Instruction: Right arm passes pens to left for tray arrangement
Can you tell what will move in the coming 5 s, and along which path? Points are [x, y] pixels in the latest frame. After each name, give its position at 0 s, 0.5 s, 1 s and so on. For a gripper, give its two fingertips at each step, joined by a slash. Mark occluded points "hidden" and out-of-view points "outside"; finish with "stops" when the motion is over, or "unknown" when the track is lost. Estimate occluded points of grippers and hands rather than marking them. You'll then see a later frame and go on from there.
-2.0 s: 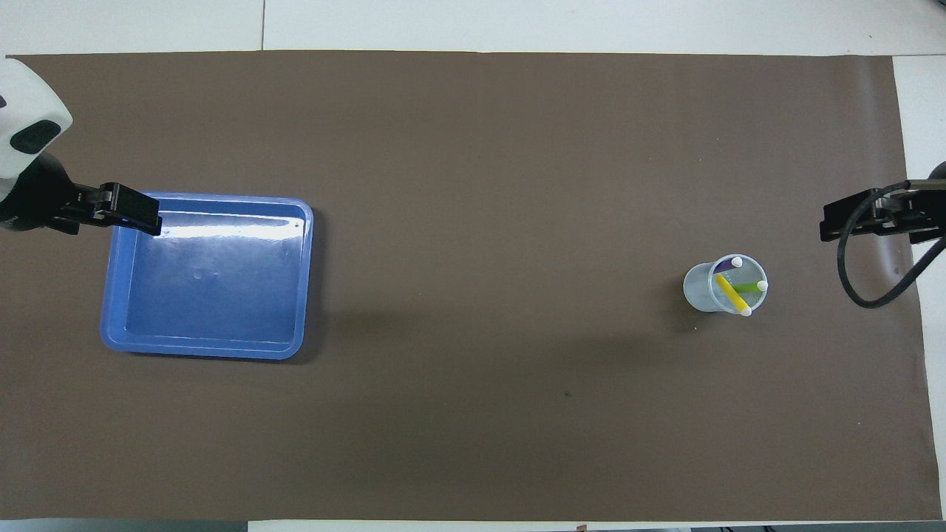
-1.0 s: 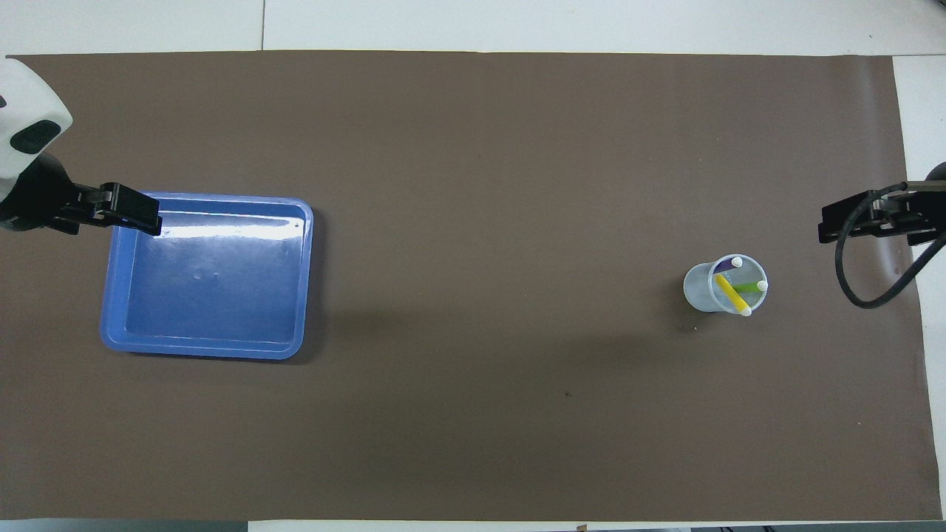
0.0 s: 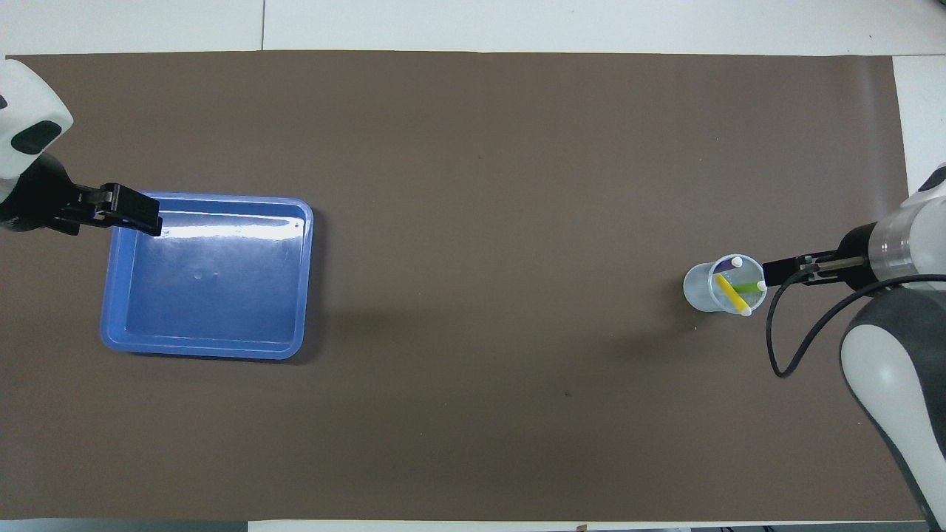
green pen: [743, 288] [743, 288] [743, 288] [743, 288] [743, 288] [744, 288] [750, 289] [761, 291] [704, 288] [589, 292] [478, 285]
robot's left gripper: [153, 225]/[74, 225] [153, 226]/[75, 225] [158, 240]/[81, 239] [158, 243]/[80, 242] [159, 245]/[82, 244] [160, 246]/[82, 245] [159, 245]/[82, 245] [156, 242]/[94, 258] [178, 216]/[135, 257] [201, 204]/[173, 258] [237, 217]/[220, 277]
robot's right gripper: [843, 269]/[774, 276] [812, 274]/[750, 290] [791, 271]/[736, 292] [786, 275]/[737, 295] [785, 280]/[741, 297] [765, 287]/[755, 291] [779, 285]/[769, 289] [825, 295]/[813, 299] [788, 293]/[777, 296] [623, 297]/[613, 295] [505, 298]/[496, 290]

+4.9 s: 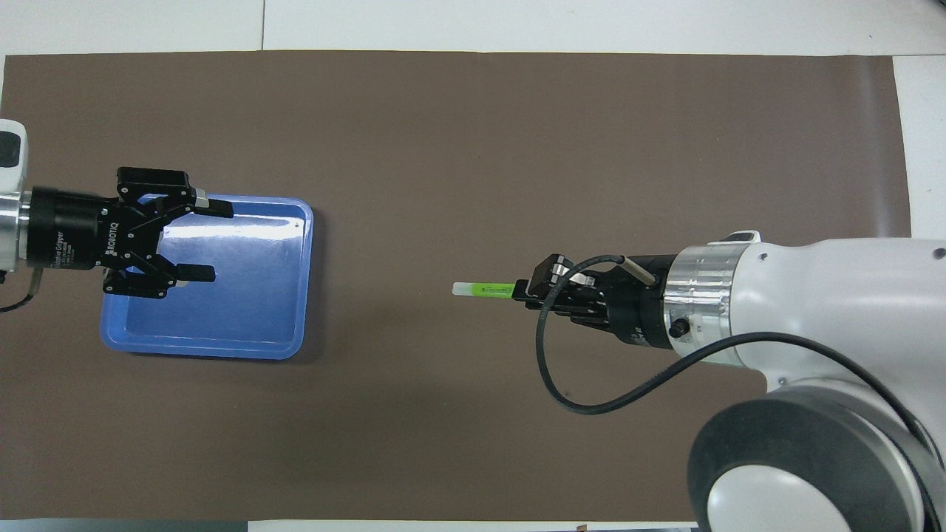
green pen: [492, 290] [412, 263] [337, 269] [323, 272] [314, 274] [311, 271] [309, 270] [310, 270] [310, 270] [310, 270] [302, 265]
robot's left gripper: [232, 213]/[215, 272] [252, 234]/[249, 298] [266, 225]/[273, 295] [276, 223]/[283, 295] [277, 225]/[285, 294] [290, 227]/[298, 295] [300, 236]/[306, 288] [300, 254]/[302, 273] [298, 255]/[300, 270] [296, 254]/[298, 269] [281, 250]/[282, 264]
robot's right gripper: [522, 299]/[513, 292] [455, 277]/[447, 265] [377, 286]/[371, 273] [354, 292]/[348, 278] [353, 291]/[347, 278] [349, 287]/[343, 273] [348, 288]/[342, 275] [347, 287]/[341, 274] [345, 287]/[339, 274] [369, 303]/[343, 253] [448, 293]/[408, 237]

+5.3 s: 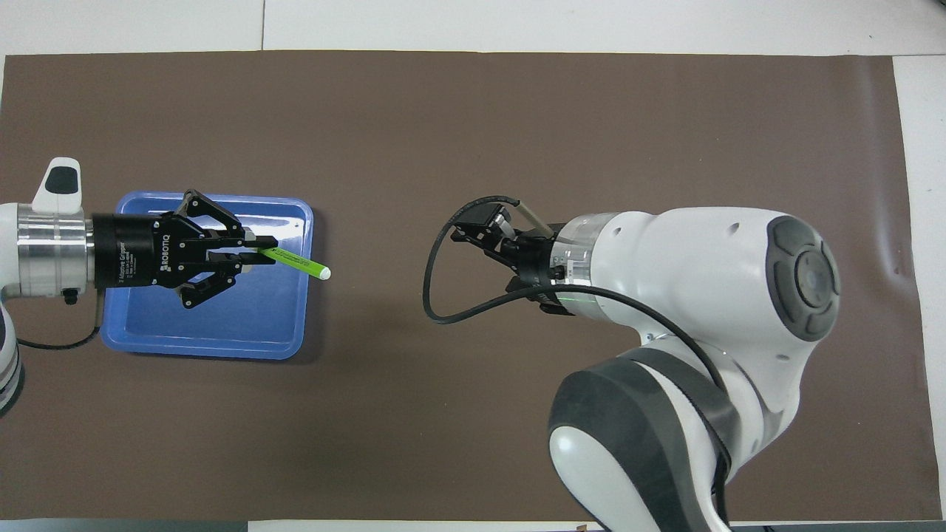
green pen: [293, 260] [263, 269] [241, 268] [239, 275] [241, 283] [246, 280] stops
purple pen: hidden hidden [724, 267] [724, 267] [724, 267] [724, 267] [736, 271] [738, 278] [735, 287] [554, 282] [449, 278]
robot's left gripper: [271, 239]/[269, 252] [251, 239]/[244, 248] [234, 242]/[223, 244] [245, 246]/[234, 246] [247, 260]/[237, 259] [252, 264]/[240, 264] [267, 263]/[223, 263] [269, 253]/[216, 255] [236, 231]/[180, 251] [254, 205]/[219, 261] [265, 206]/[256, 280]
robot's right gripper: [521, 284]/[472, 238] [667, 250]/[608, 231] [774, 246]/[712, 243] [773, 258]/[716, 262] [760, 259]/[711, 263] [741, 260]/[731, 261] [757, 264]/[746, 264] [804, 276]/[791, 277] [723, 285]/[712, 282] [572, 281]/[564, 272] [483, 283]/[477, 271]

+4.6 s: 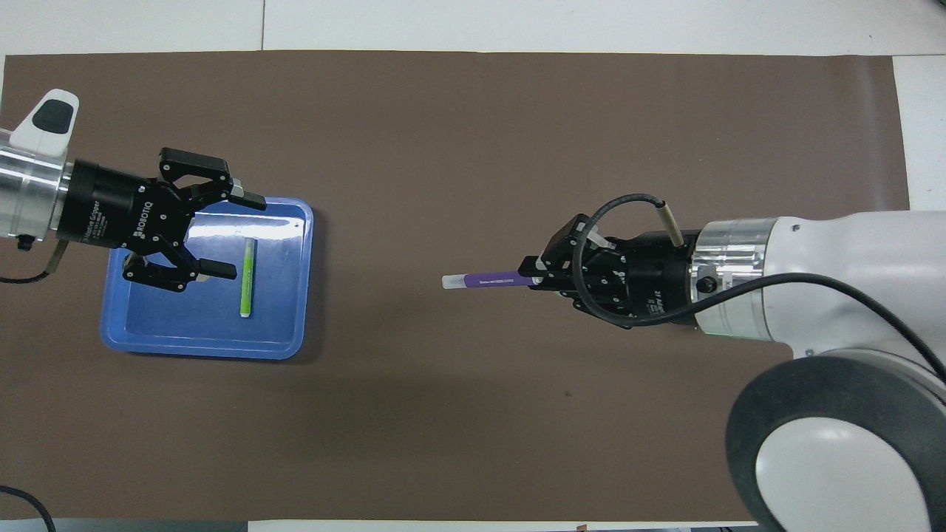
purple pen: [492, 279] [432, 278] [386, 278] [339, 278] [314, 278] [315, 278] [316, 276] [317, 276] [305, 274] [274, 294] [236, 302]
robot's left gripper: [261, 205]/[232, 267] [262, 206]/[262, 281] [293, 219]/[301, 297] [306, 237]/[312, 304] [307, 241]/[313, 299] [309, 249]/[313, 288] [312, 261]/[314, 277] [310, 261]/[312, 277] [296, 255]/[298, 271] [265, 271]/[264, 285] [207, 276]/[200, 285]
robot's right gripper: [541, 281]/[533, 271] [460, 286]/[454, 273] [380, 291]/[375, 277] [364, 286]/[359, 272] [363, 287]/[359, 273] [365, 288]/[360, 275] [364, 288]/[359, 274] [390, 305]/[371, 269] [539, 296]/[490, 245] [673, 270]/[611, 247] [792, 244]/[726, 245]

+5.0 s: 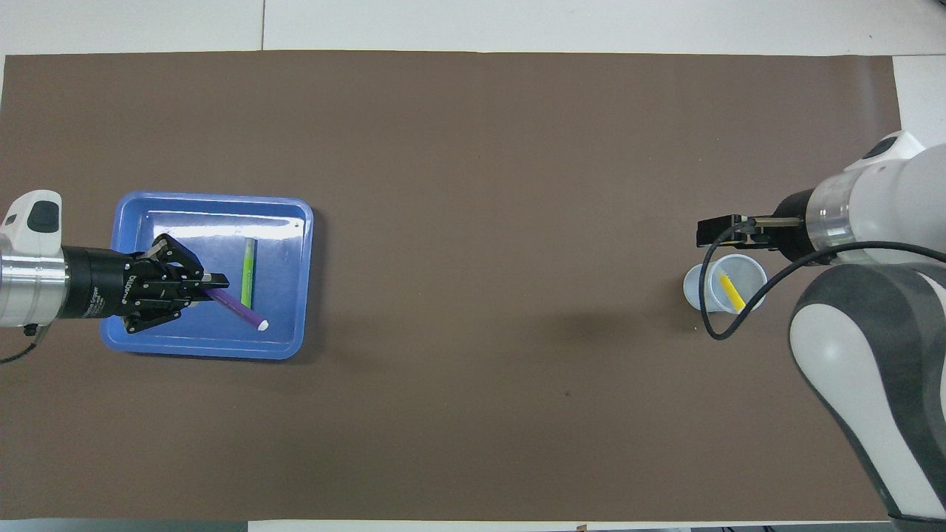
purple pen: [232, 303] [215, 302] [201, 302] [200, 303] [194, 303] [189, 301] [184, 299] stops
yellow pen: [732, 294] [732, 294] [732, 294] [732, 294] [732, 294] [732, 294] [733, 294] [751, 294] [748, 301] [617, 304] [493, 294]
robot's left gripper: [203, 274]/[195, 283] [177, 277]/[166, 281] [204, 279]/[192, 281] [206, 284]/[195, 286] [204, 284]/[184, 286] [213, 281]/[173, 287] [213, 281]/[172, 286] [183, 273]/[132, 279] [185, 248]/[128, 272] [208, 213]/[182, 274] [249, 236]/[244, 306]
robot's right gripper: [797, 246]/[730, 247] [777, 265]/[720, 267] [762, 290]/[721, 290] [752, 295]/[724, 295] [749, 294]/[727, 294] [746, 294]/[725, 295] [739, 296]/[729, 296] [780, 298]/[769, 298] [743, 309]/[732, 312] [613, 308]/[604, 316] [503, 301]/[494, 312]

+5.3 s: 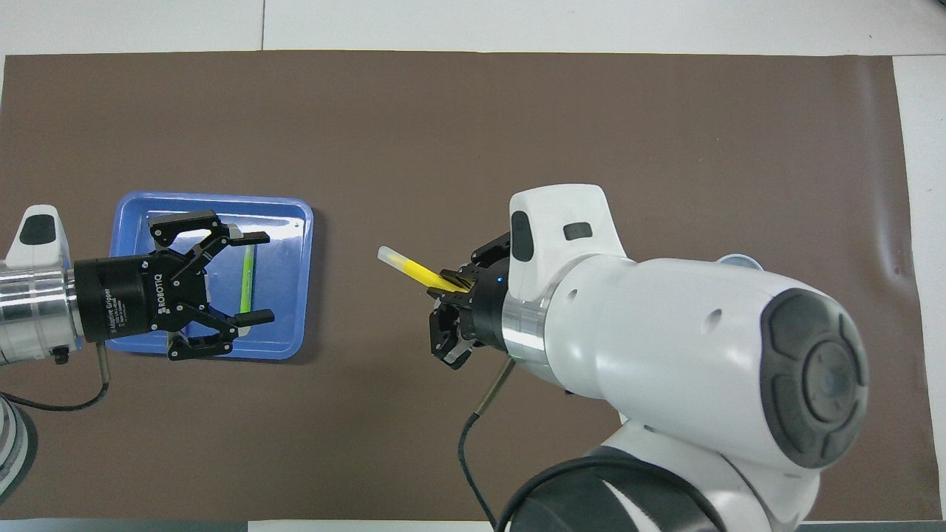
yellow pen: [424, 276] [358, 280] [337, 296] [333, 299] [333, 300] [332, 297] [319, 289] [281, 278] [236, 285] [189, 298] [204, 299]
robot's left gripper: [267, 235]/[273, 308] [281, 223]/[296, 297] [313, 252]/[326, 320] [322, 262]/[331, 307] [331, 279]/[333, 295] [330, 279]/[333, 294] [296, 261]/[300, 276] [260, 250]/[260, 263] [211, 262]/[204, 270] [192, 271]/[182, 273] [213, 274]/[203, 275]
robot's right gripper: [444, 280]/[435, 293] [393, 284]/[385, 297] [368, 304]/[360, 317] [368, 304]/[360, 317] [367, 303]/[360, 316] [368, 301]/[359, 318] [436, 265]/[397, 335] [596, 215]/[547, 273] [742, 184]/[686, 228] [823, 191]/[746, 205] [879, 220]/[798, 215]

